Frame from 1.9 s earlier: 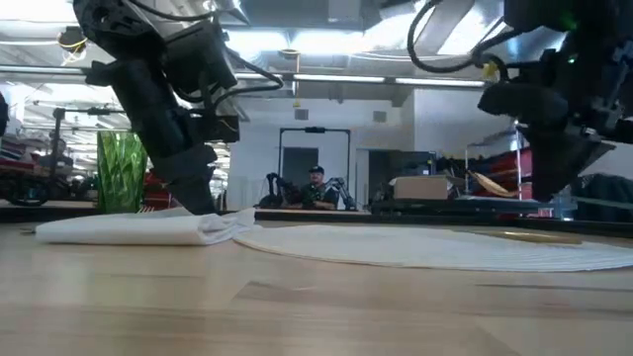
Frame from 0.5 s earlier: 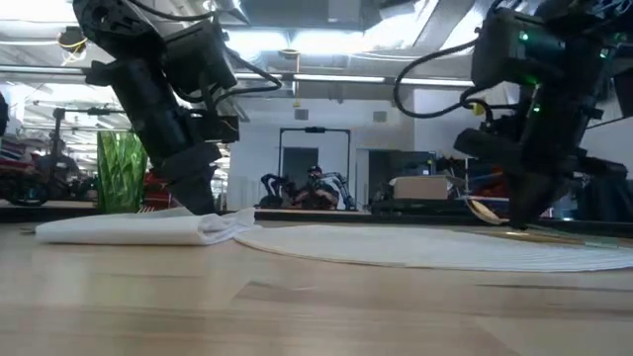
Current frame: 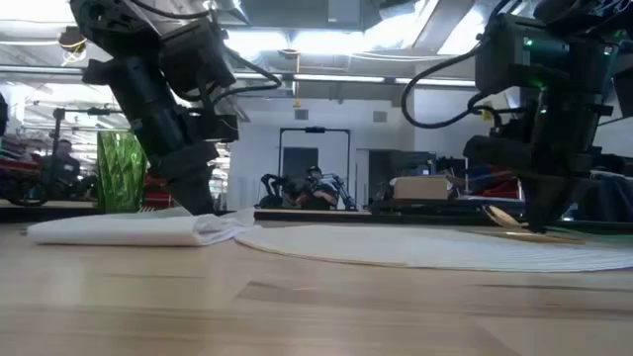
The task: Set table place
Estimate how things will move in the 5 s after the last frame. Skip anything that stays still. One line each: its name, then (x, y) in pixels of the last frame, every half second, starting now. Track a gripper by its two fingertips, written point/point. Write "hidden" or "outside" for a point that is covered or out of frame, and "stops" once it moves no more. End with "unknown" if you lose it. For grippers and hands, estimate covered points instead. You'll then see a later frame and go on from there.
left gripper: (204, 221)/(210, 218) (204, 221)/(210, 218) (204, 221)/(210, 218) (204, 221)/(210, 218) (204, 221)/(210, 218) (204, 221)/(210, 218) (204, 221)/(210, 218) (204, 221)/(210, 218) (203, 221)/(210, 218) (207, 220)/(215, 217) (193, 198)/(200, 196)
right gripper: (532, 230)/(540, 231) (528, 229)/(538, 230) (524, 228)/(535, 229) (553, 230)/(564, 231) (605, 234)/(613, 236) (625, 237)/(631, 239) (624, 240)/(631, 241) (614, 238)/(624, 238) (570, 217)/(578, 216) (526, 193)/(534, 192) (497, 173)/(504, 175)

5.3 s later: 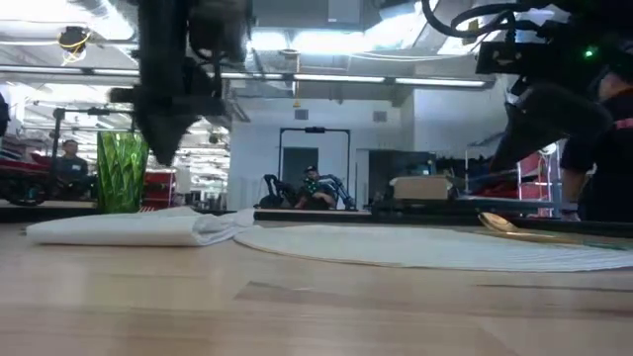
gold fork with green handle: (91, 221) (91, 221) (91, 221) (102, 205) (117, 187) (132, 192) (148, 210) (159, 213) (154, 213) (151, 214) (157, 214)
left gripper: (163, 165)/(169, 165) (109, 195)/(121, 194) (97, 215)/(109, 214) (117, 204)/(126, 203) (141, 185)/(148, 185) (156, 190)/(163, 190) (165, 208)/(173, 208) (176, 213)/(183, 213) (175, 213)/(183, 213) (172, 213)/(180, 213) (169, 214)/(183, 214)

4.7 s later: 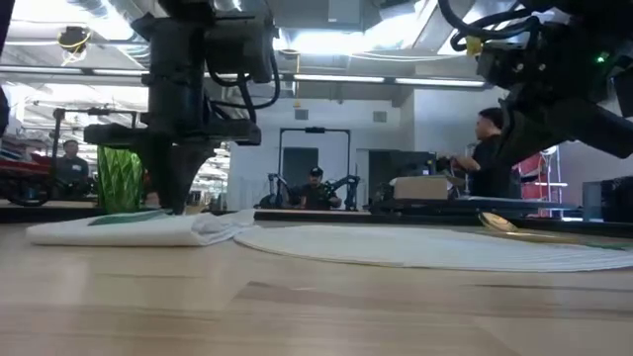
gold fork with green handle: (149, 214) (162, 215) (170, 216) stops
left gripper: (171, 214)/(179, 214) (168, 214)/(185, 214) (169, 214)/(190, 214) (161, 195)/(173, 194) (144, 175)/(150, 174) (50, 158)/(61, 158) (6, 148)/(8, 146) (0, 174)/(0, 183) (0, 191)/(0, 205) (0, 172)/(0, 184) (30, 105)/(33, 120)
right gripper: (489, 168)/(496, 170) (487, 171)/(494, 173) (485, 173)/(492, 175) (479, 173)/(486, 175) (471, 173)/(478, 175) (475, 167)/(481, 169) (476, 165)/(483, 167) (473, 164)/(480, 166) (471, 165)/(477, 167) (469, 169)/(476, 171) (468, 172)/(475, 174)

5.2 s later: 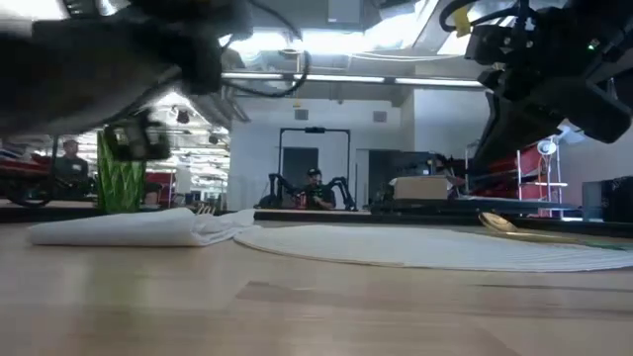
green floral plate: (44, 83) (244, 81) (381, 180) (400, 202) (399, 199) (404, 197) (404, 203) (404, 213) (405, 224) stops
left gripper: (49, 69)/(54, 87) (229, 77)/(224, 93) (327, 153)/(317, 163) (350, 172)/(339, 181) (358, 167)/(348, 176) (365, 161)/(355, 170) (365, 167)/(353, 178) (356, 176)/(345, 186) (345, 185)/(334, 196) (290, 215)/(285, 214) (273, 232)/(272, 226)
right gripper: (468, 172)/(475, 174) (488, 142)/(497, 149) (510, 106)/(520, 121) stops

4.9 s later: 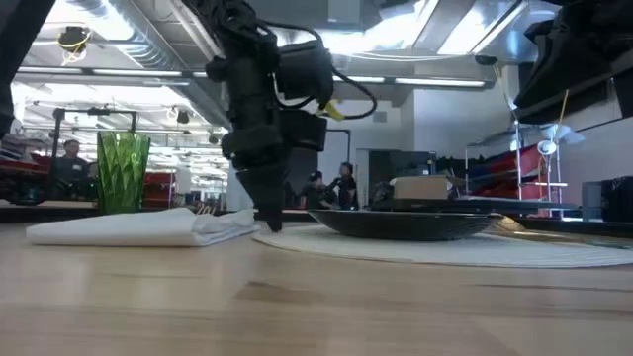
gold spoon with green handle: (555, 235) (540, 234) (537, 234) (535, 234) (535, 233) (534, 233) (541, 233) stops
gold knife: (528, 237) (518, 236) (516, 236) (514, 236) (512, 236) (509, 235) (515, 237) stops
green floral plate: (405, 224) (393, 224) (392, 224) (390, 224) (385, 224) stops
round white placemat: (444, 245) (436, 246) (435, 246) (434, 246) (430, 245) (425, 244) (427, 247) stops
left gripper: (276, 231)/(275, 225) (259, 234)/(261, 229) (257, 234)/(259, 230) (254, 234)/(256, 230) (250, 229)/(253, 227) (246, 224)/(251, 223) (243, 227)/(248, 225) (241, 233)/(244, 230) (232, 212)/(236, 209) (216, 158)/(221, 157) (200, 105)/(206, 104)
right gripper: (513, 103)/(521, 121) (513, 103)/(521, 121) (524, 121)/(542, 155) (550, 233)/(567, 236) (549, 235)/(562, 237) (547, 236)/(558, 238) (554, 237)/(566, 240) (557, 237)/(575, 243) stops

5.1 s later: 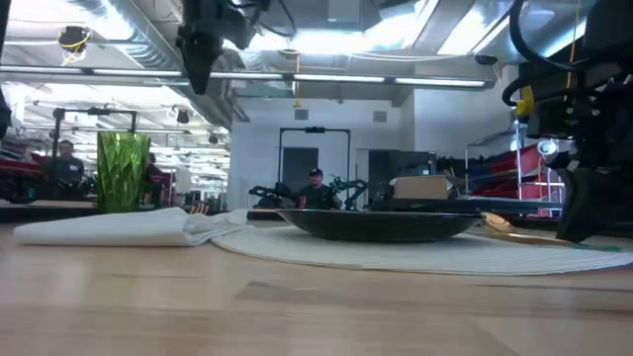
green textured glass: (123, 174) (123, 174) (123, 174) (123, 174) (124, 172) (142, 164) (215, 153) (277, 148) (282, 161) (271, 175) (271, 179)
left gripper: (197, 94)/(203, 94) (189, 93)/(195, 93) (179, 102)/(185, 102) (129, 135)/(139, 135) (117, 152)/(124, 148) (138, 151)/(143, 147) (210, 137)/(214, 134) (269, 130)/(273, 127) (272, 141)/(276, 137) (260, 151)/(264, 147) (257, 155)/(263, 150)
right gripper: (557, 237)/(575, 243) (551, 214)/(562, 217) (519, 137)/(527, 142) (518, 137)/(526, 142) (519, 138)/(527, 143) (521, 136)/(528, 142) (518, 119)/(525, 130) (517, 108)/(523, 121) stops

